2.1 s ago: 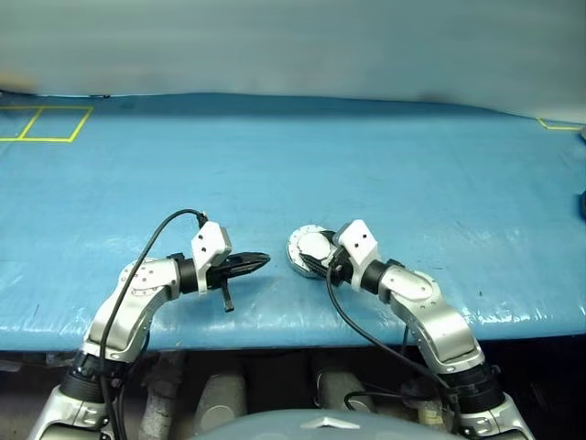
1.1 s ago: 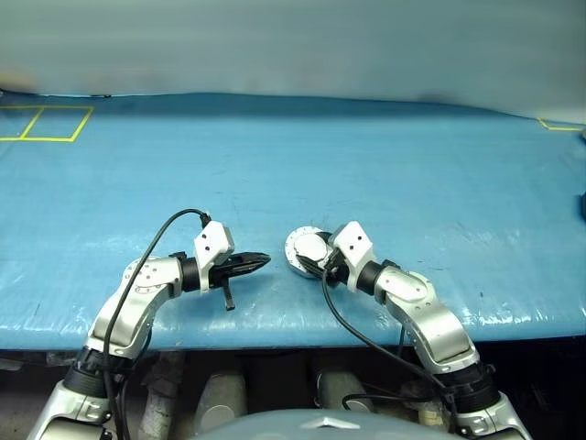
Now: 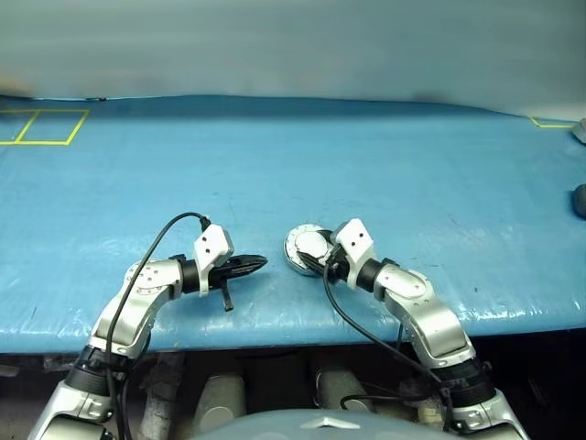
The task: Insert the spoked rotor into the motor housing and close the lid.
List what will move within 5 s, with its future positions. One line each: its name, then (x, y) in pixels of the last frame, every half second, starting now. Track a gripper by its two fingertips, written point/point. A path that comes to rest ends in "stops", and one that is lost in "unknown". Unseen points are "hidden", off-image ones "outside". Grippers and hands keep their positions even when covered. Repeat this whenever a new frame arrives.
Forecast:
left gripper: (266, 259)/(267, 262) (265, 260)/(266, 263) (268, 250)/(269, 252) (277, 234)/(279, 238) (287, 239)/(288, 243) (291, 241)/(292, 244) (292, 239)/(293, 243) (294, 238)/(295, 241) stops
right gripper: (298, 252)/(317, 231) (290, 249)/(309, 230) (287, 249)/(308, 230) (290, 252)/(311, 232) (291, 254)/(313, 235) (294, 253)/(317, 235) (300, 248)/(328, 233) (306, 243)/(339, 231) (317, 251)/(337, 250) (319, 251)/(326, 258) (318, 252)/(324, 261)

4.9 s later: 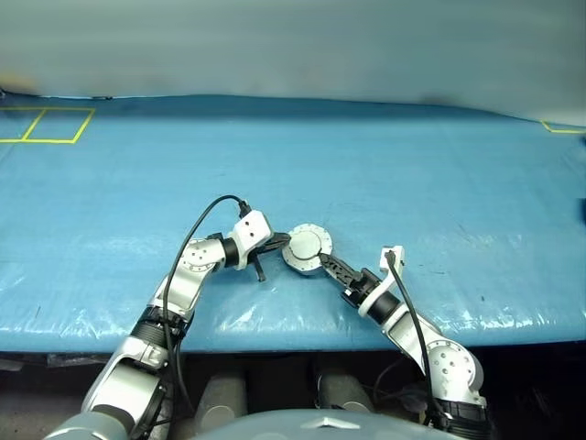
round silver motor lid: (307, 247) (305, 245) (299, 238) (288, 218) (281, 210) (272, 213) (266, 214) (266, 216) (269, 218) (280, 222) (285, 221)
round silver motor housing: (307, 252) (305, 250) (299, 245) (288, 223) (281, 215) (272, 217) (266, 218) (266, 220) (269, 222) (280, 224) (285, 223)
left gripper: (289, 236)/(290, 239) (293, 232)/(295, 235) (264, 218)/(266, 222) (244, 218)/(246, 221) (243, 217)/(248, 223) (259, 215)/(256, 223) (273, 212)/(264, 222) (267, 205)/(259, 217) (266, 209)/(262, 219) (277, 221)/(270, 228) (281, 220)/(275, 228)
right gripper: (319, 253)/(325, 261) (316, 250)/(321, 259) (310, 245)/(314, 254) (306, 220)/(309, 231) (301, 211)/(304, 223) (293, 211)/(297, 223) (287, 212)/(291, 223) (287, 211)/(291, 222) (290, 208)/(294, 218) (299, 201)/(302, 211) (300, 199)/(303, 210)

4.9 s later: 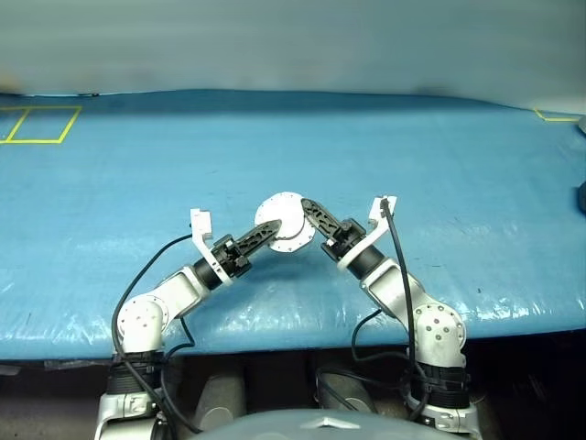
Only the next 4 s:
round silver motor lid: (285, 221) (286, 220) (279, 215) (239, 193) (211, 192) (193, 193) stops
round silver motor housing: (285, 224) (286, 223) (279, 218) (239, 197) (212, 196) (194, 199) stops
left gripper: (281, 221)/(275, 228) (280, 216)/(275, 224) (273, 208)/(269, 218) (232, 183)/(232, 195) (208, 182)/(209, 195) (165, 186)/(166, 196) (174, 171)/(193, 176) (216, 197)/(247, 206) (223, 227)/(256, 236)
right gripper: (301, 198)/(304, 209) (296, 203)/(299, 213) (294, 201)/(297, 212) (289, 199)/(293, 210) (287, 206)/(292, 217) (283, 212)/(290, 221) (305, 213)/(321, 214) (330, 231)/(355, 227) (342, 247)/(370, 243)

